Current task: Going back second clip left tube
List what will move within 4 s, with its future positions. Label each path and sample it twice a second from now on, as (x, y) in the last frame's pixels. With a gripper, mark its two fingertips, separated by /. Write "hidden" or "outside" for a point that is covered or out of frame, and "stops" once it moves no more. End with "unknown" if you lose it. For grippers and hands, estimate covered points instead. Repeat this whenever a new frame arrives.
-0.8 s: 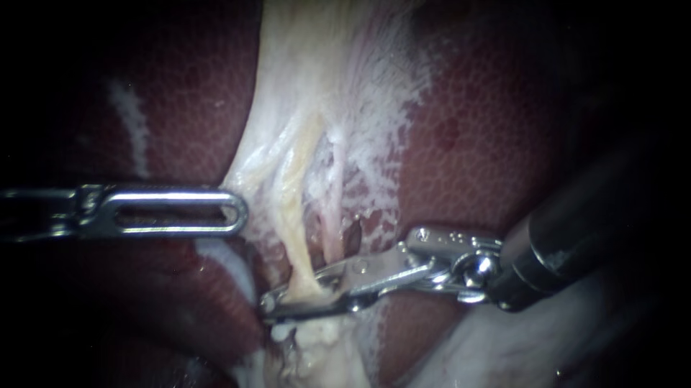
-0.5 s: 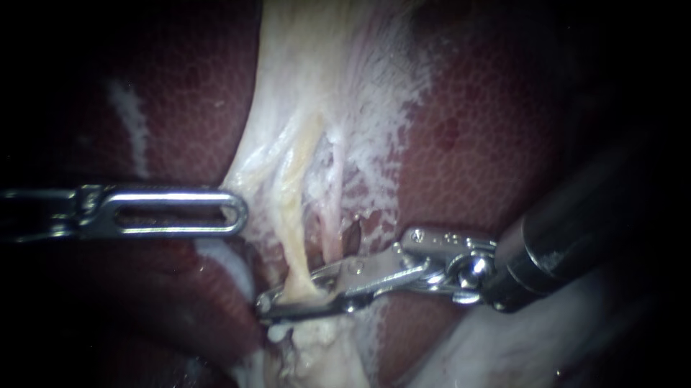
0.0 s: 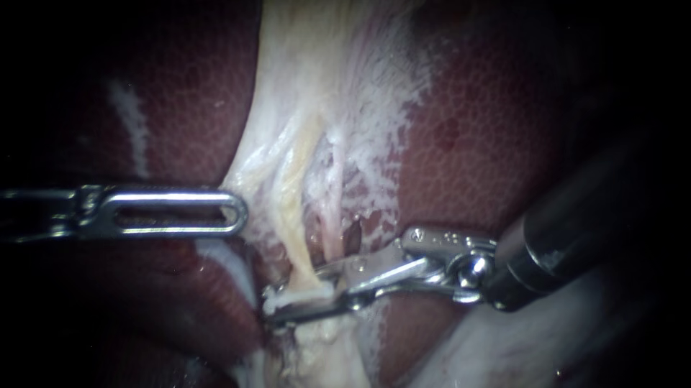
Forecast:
pale gallbladder with ducts: (309, 135) (307, 135) (306, 135) (306, 136) (306, 137) (307, 137) (312, 136) (323, 135) (330, 134)
white surgical clip: (298, 295) (295, 294) (295, 294) (296, 294) (297, 294) (298, 294) (303, 292) (312, 289) (317, 288)
white surgical clip: (297, 319) (296, 315) (296, 313) (297, 313) (298, 313) (299, 312) (303, 310) (309, 307) (313, 306)
left gripper: (247, 211)/(245, 218) (246, 212)/(244, 219) (246, 212)/(244, 219) (246, 214)/(244, 221) (248, 215)/(246, 222) (251, 216)/(249, 222) (264, 214)/(262, 221) (291, 211)/(288, 218) (309, 209)/(307, 216)
right gripper: (267, 291)/(268, 321) (275, 270)/(281, 327) (301, 252)/(311, 317) (369, 213)/(380, 286) (416, 182)/(428, 258) stops

